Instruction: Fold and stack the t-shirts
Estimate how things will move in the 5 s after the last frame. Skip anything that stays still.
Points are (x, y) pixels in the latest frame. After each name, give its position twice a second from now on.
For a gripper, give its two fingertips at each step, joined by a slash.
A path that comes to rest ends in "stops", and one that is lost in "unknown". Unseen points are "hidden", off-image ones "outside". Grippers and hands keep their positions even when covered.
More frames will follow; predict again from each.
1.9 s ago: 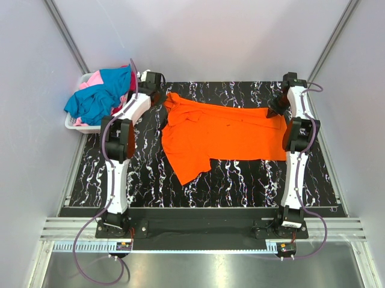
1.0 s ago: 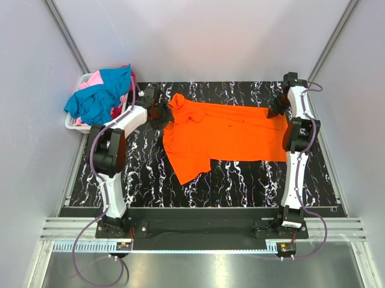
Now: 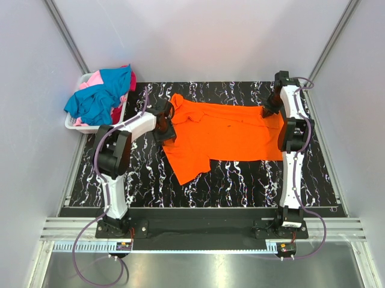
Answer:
robot's left gripper: (164, 144)/(173, 141) (160, 147)/(166, 145) (156, 153)/(162, 151) (157, 144)/(165, 141) (169, 128)/(177, 124) (168, 124)/(171, 122) (169, 125)/(175, 122) (170, 126)/(175, 123) (174, 126)/(174, 126) (174, 119)/(174, 119) (168, 112)/(168, 112)
robot's right gripper: (264, 117)/(264, 117) (265, 117)/(265, 117) (266, 118)/(266, 118) (269, 118)/(269, 118) (269, 118)/(269, 118) (269, 118)/(269, 118) (268, 118)/(268, 118) (268, 118)/(268, 118) (268, 118)/(268, 118) (272, 119)/(272, 119) (278, 119)/(280, 121)

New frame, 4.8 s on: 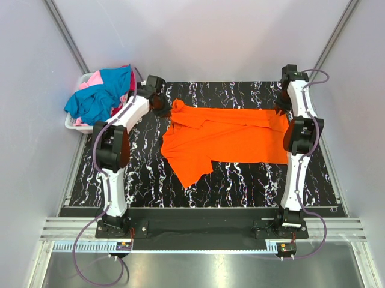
orange t-shirt: (220, 139) (219, 138) (219, 138) (219, 138) (219, 138) (219, 138) (218, 136) (214, 121) (209, 106) (210, 120) (212, 139)
robot's left gripper: (170, 115)/(170, 115) (167, 111)/(167, 111) (166, 111)/(166, 111) (165, 111)/(165, 111) (165, 113)/(165, 113) (165, 114)/(165, 114) (163, 112)/(163, 112) (146, 87)/(146, 87) (120, 62)/(120, 62) (65, 77)/(65, 77) (103, 68)/(103, 68)
robot's right gripper: (278, 114)/(280, 115) (276, 130)/(278, 132) (276, 126)/(279, 129) (280, 124)/(282, 126) (278, 123)/(283, 127) (278, 127)/(279, 128) (283, 123)/(283, 123) (291, 97)/(291, 97) (314, 66)/(314, 66) (335, 85)/(335, 85) (310, 82)/(310, 82)

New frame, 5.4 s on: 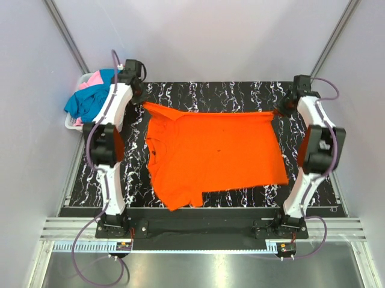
orange t-shirt: (211, 153) (212, 146) (214, 140) (215, 141) stops
robot's left gripper: (143, 102)/(143, 102) (155, 93)/(155, 93) (157, 98)/(157, 98) (159, 101)/(159, 101) (159, 115)/(159, 115) (154, 131)/(164, 126) (159, 124)/(167, 120) (164, 123)/(170, 120) (164, 130)/(169, 126) (163, 133)/(169, 129) (162, 133)/(168, 129)
robot's right gripper: (275, 113)/(275, 113) (267, 97)/(267, 97) (269, 102)/(269, 102) (271, 104)/(271, 104) (276, 104)/(276, 104) (275, 107)/(280, 110) (241, 108)/(245, 110) (208, 112)/(210, 113) (187, 136)/(191, 136) (190, 130)/(194, 130) (189, 124)/(193, 124)

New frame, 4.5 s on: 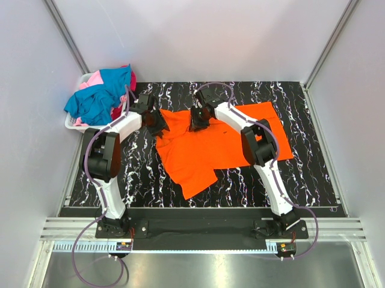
robot's left gripper: (163, 133)/(169, 130) (162, 133)/(168, 129) (162, 132)/(167, 129) (162, 132)/(167, 129) (161, 135)/(166, 131) (159, 134)/(165, 131) (159, 136)/(164, 133) (157, 135)/(162, 132) (155, 134)/(160, 131) (163, 129)/(167, 126) (166, 134)/(170, 132)
robot's right gripper: (190, 131)/(194, 131) (189, 124)/(193, 124) (192, 128)/(196, 128) (190, 127)/(194, 127) (189, 129)/(193, 129) (192, 129)/(192, 129) (193, 129)/(193, 129) (199, 135)/(199, 135) (197, 137)/(203, 137) (188, 119)/(194, 118) (208, 119)/(214, 120)

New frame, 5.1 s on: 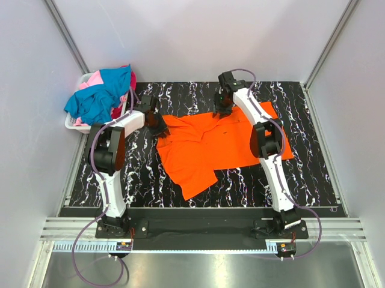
orange t-shirt: (218, 143) (218, 143) (218, 143) (214, 142) (208, 140) (206, 140) stops
robot's left gripper: (166, 135)/(169, 133) (165, 138)/(167, 137) (162, 139)/(162, 139) (157, 138)/(157, 138) (154, 126)/(154, 126) (153, 125)/(154, 124) (144, 118)/(149, 114) (149, 131)/(154, 127) (150, 128)/(154, 125) (150, 131)/(154, 128) (150, 132)/(153, 130)
robot's right gripper: (213, 117)/(219, 118) (228, 114)/(233, 116) (234, 111)/(239, 114) (243, 108)/(247, 111) (245, 111)/(249, 114) (247, 114)/(250, 116) stops

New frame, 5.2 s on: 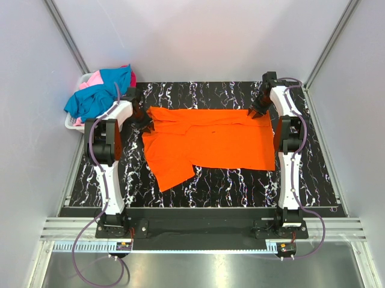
robot's left gripper: (150, 131)/(153, 129) (151, 128)/(152, 128) (151, 128)/(152, 127) (150, 126)/(152, 125) (150, 127)/(153, 125) (150, 127)/(152, 125) (150, 129)/(152, 127) (151, 129)/(151, 129) (150, 127)/(150, 127) (151, 130)/(151, 130) (155, 141)/(158, 139)

